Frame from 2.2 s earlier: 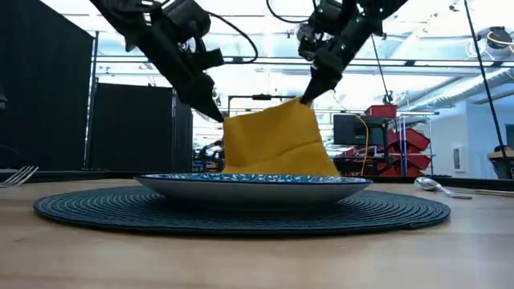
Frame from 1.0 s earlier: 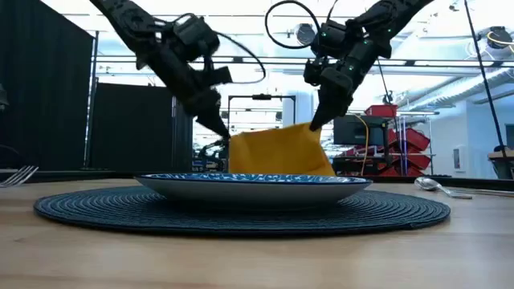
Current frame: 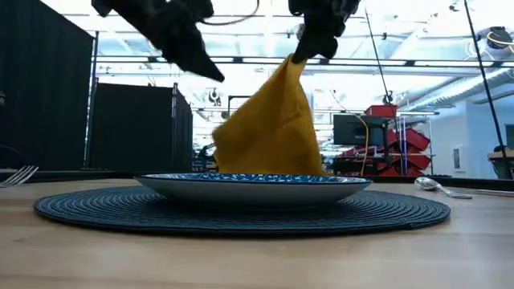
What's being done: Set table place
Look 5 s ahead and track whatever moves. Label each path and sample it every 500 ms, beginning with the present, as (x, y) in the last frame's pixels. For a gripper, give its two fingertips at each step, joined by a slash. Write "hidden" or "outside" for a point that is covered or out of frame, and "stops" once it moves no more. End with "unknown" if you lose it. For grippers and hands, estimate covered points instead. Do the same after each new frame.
yellow cloth napkin: (271, 131) (280, 134) (289, 138) (294, 140) (294, 140) (293, 140) (284, 135) (259, 108) (259, 99) (242, 124) (238, 142)
left gripper: (221, 82)/(225, 79) (250, 91)/(250, 83) (278, 100)/(274, 87) (291, 113)/(286, 99) (279, 131)/(279, 121) (267, 150)/(271, 143) (246, 113)/(251, 109) (226, 55)/(232, 50) (217, 45)/(224, 41) (206, 83)/(212, 79) (203, 114)/(208, 111)
right gripper: (292, 61)/(296, 63) (294, 66)/(298, 68) (297, 70)/(301, 73) (299, 73)/(303, 75) (299, 73)/(303, 75) (299, 73)/(303, 75) (297, 74)/(301, 76) (285, 57)/(289, 60) (292, 43)/(296, 45) (288, 79)/(292, 81) (284, 116)/(288, 118)

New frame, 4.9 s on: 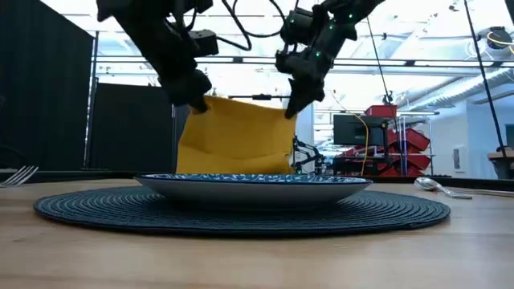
yellow cloth napkin: (236, 141) (243, 144) (241, 153) (244, 156) (246, 162) (244, 172) stops
left gripper: (202, 112)/(207, 109) (209, 120)/(214, 116) (200, 142)/(205, 139) (200, 150)/(205, 147) (203, 151)/(208, 148) (202, 155)/(207, 151) (204, 156)/(209, 150) (210, 160)/(216, 155) (202, 175)/(209, 171) (200, 176)/(206, 173) (198, 177)/(203, 175)
right gripper: (285, 116)/(289, 119) (279, 113)/(284, 115) (284, 132)/(288, 134) (293, 139)/(297, 141) (302, 142)/(305, 143) (308, 144)/(311, 145) (320, 146)/(323, 148) (318, 151)/(322, 153) (327, 167)/(331, 168) (325, 166)/(329, 166) (323, 164)/(327, 165)

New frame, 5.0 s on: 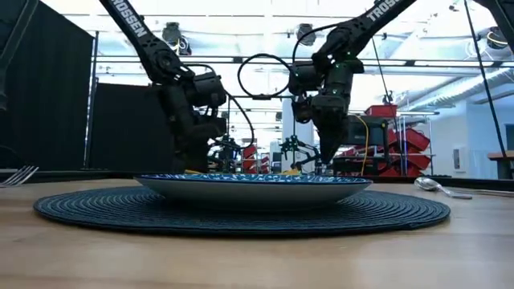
yellow cloth napkin: (243, 176) (220, 166) (160, 158) (120, 151) (95, 157) (70, 163) (51, 170) (56, 179) (60, 186) stops
left gripper: (198, 177)/(203, 175) (198, 149)/(202, 147) (138, 129)/(143, 127) (81, 101)/(86, 101) (52, 102)/(55, 102) (23, 102)/(25, 102) (0, 103)/(0, 103) outside outside outside outside
right gripper: (323, 164)/(327, 165) (313, 162)/(317, 163) (307, 159)/(311, 160) (307, 159)/(311, 160) (310, 159)/(315, 160) (313, 160)/(318, 160) (316, 160)/(321, 161) stops

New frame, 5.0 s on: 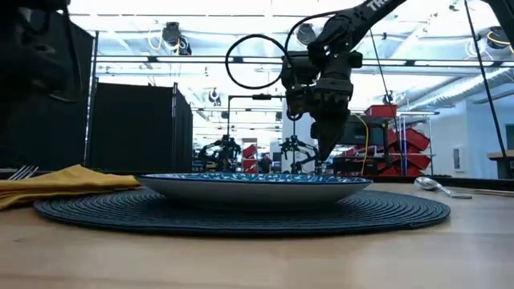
left gripper: outside outside outside outside outside outside outside outside outside (0, 178)/(0, 173) (0, 183)/(11, 178)

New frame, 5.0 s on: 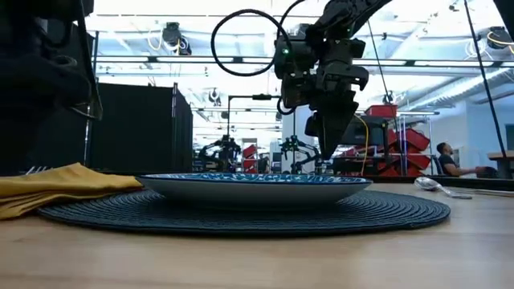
silver fork: (22, 179) (22, 179) (22, 179) (22, 179) (16, 178) (11, 178) (10, 177) (11, 177) (11, 177) (11, 177) hidden
left gripper: (0, 183)/(11, 178) (0, 185)/(14, 180) (0, 188)/(16, 183) (3, 188)/(13, 185) (2, 187)/(7, 184) (0, 186)/(1, 184) (0, 186)/(0, 183) (0, 185)/(0, 182) (0, 185)/(0, 182) (0, 186)/(0, 182) (0, 180)/(0, 177)

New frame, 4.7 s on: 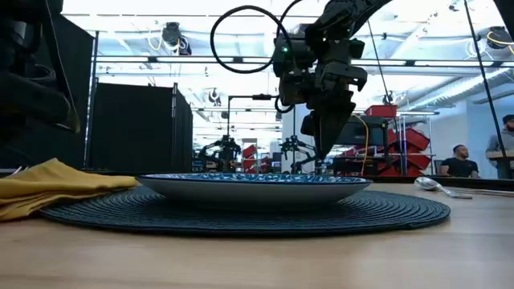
yellow cloth napkin: (51, 187) (55, 178) (55, 176) (56, 173) (57, 172) (61, 173) (63, 174) (66, 172) (70, 175) (76, 184) (79, 184)
silver fork: (11, 177) hidden hidden hidden (37, 148) (39, 147) (41, 146) (41, 144) (37, 155) (36, 177) (39, 177)
white plate with blue pattern: (253, 190) (253, 190) (253, 190) (253, 190) (253, 190) (253, 190) (253, 190) (254, 190) (257, 190) (260, 191) (264, 191)
round dark woven placemat: (242, 210) (242, 210) (242, 210) (242, 210) (242, 210) (242, 210) (242, 210) (244, 210) (247, 210) (252, 210) (259, 211)
left gripper: (0, 186)/(0, 183) (0, 175)/(0, 173) (0, 168)/(0, 166) (0, 160)/(0, 159) (3, 156)/(5, 154) (14, 156)/(18, 152) (23, 156)/(29, 152) (24, 153)/(31, 148) (18, 139)/(28, 135) (17, 130)/(30, 125) (27, 147)/(42, 142)
right gripper: (318, 159)/(323, 160) (317, 159)/(322, 160) (304, 154)/(308, 155) (291, 149)/(295, 150) (256, 138)/(261, 139) (192, 134)/(197, 135) (134, 147)/(139, 149) (106, 173)/(111, 176) (107, 180)/(113, 181) (127, 161)/(133, 163) (186, 121)/(191, 123)

